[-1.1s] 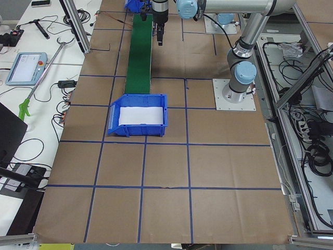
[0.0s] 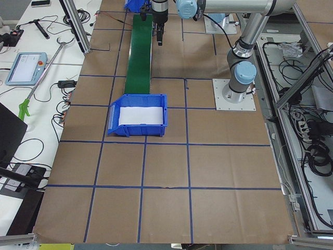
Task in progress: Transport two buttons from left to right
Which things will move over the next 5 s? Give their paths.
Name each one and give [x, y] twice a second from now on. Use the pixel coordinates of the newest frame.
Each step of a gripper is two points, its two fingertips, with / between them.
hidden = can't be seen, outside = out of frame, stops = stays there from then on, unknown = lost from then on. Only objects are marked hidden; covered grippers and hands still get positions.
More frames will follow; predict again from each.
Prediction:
robot's right gripper: outside [140, 0]/outside [141, 2]/outside outside outside outside outside outside outside stops

